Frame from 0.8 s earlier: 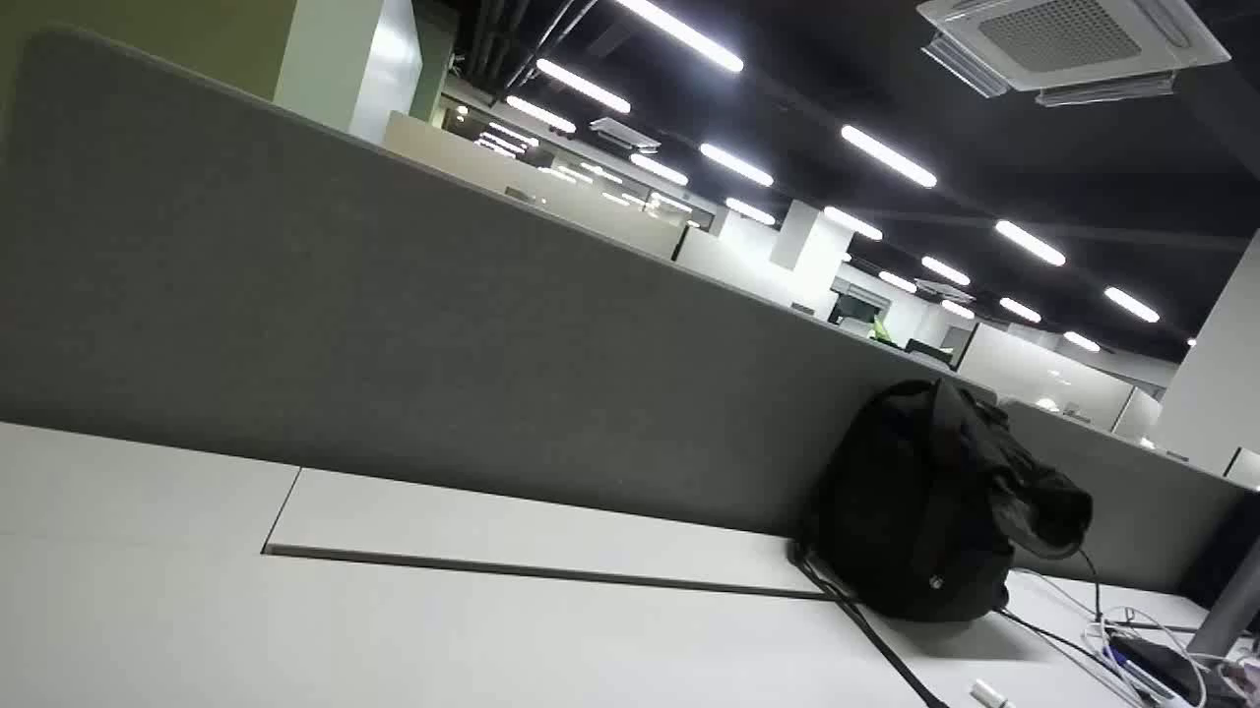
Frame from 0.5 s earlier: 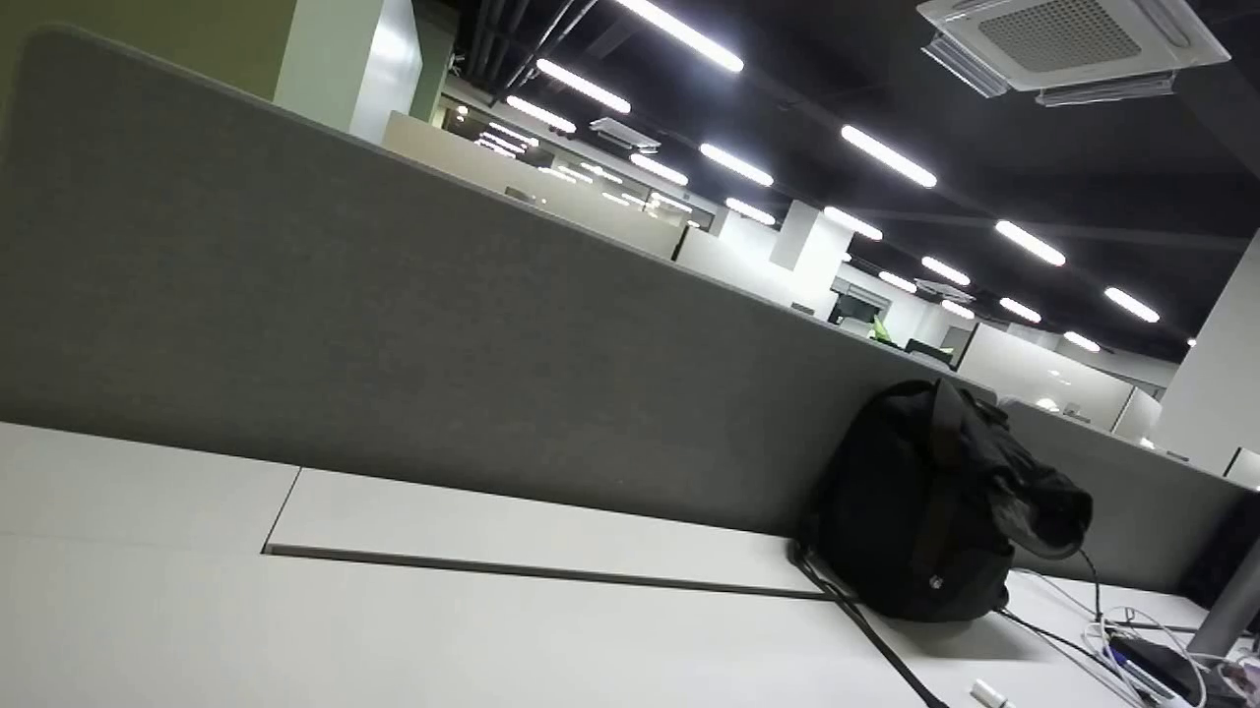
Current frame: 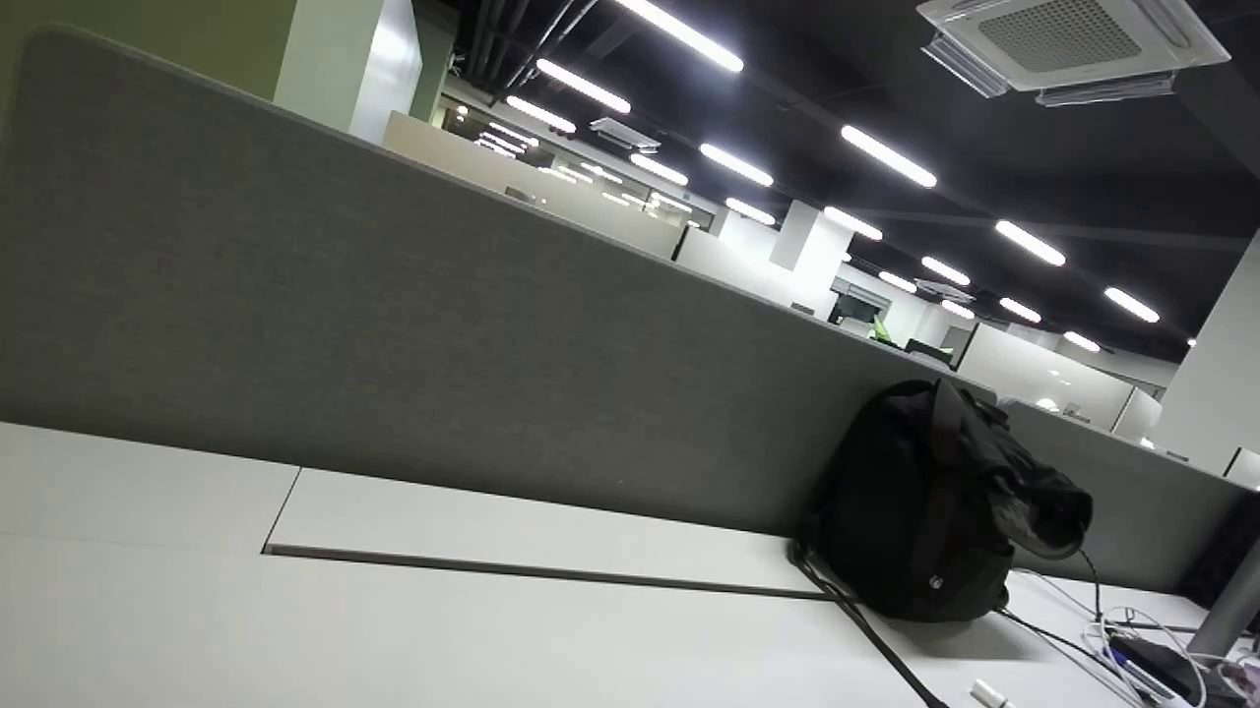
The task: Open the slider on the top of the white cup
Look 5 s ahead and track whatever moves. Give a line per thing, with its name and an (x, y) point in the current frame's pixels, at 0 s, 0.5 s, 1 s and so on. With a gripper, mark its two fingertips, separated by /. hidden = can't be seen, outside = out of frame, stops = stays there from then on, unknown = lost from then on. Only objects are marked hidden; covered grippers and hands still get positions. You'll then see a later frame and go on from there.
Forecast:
gripper: outside outside outside outside/(1224, 616) (1143, 651)/(1123, 677) (1108, 699)/(1106, 706) outside outside outside outside outside

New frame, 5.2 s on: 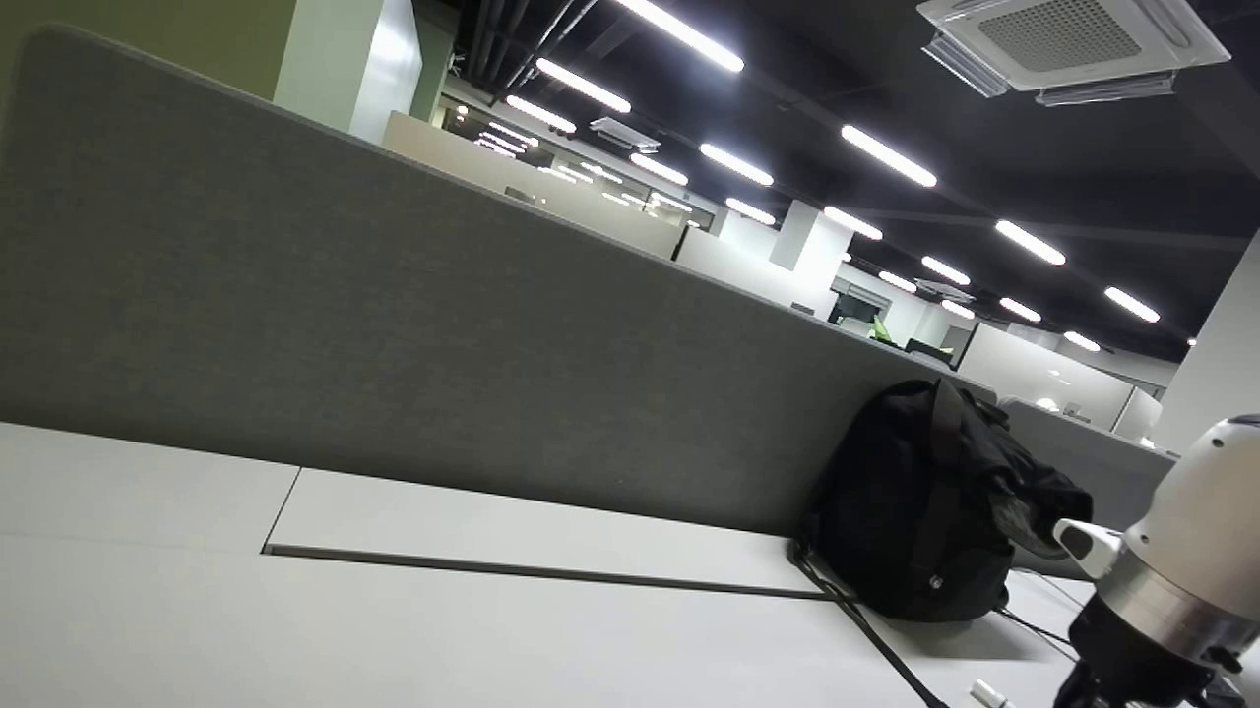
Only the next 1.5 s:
gripper: outside outside (1048, 697)/(1047, 698) (1104, 591)/(1102, 599)

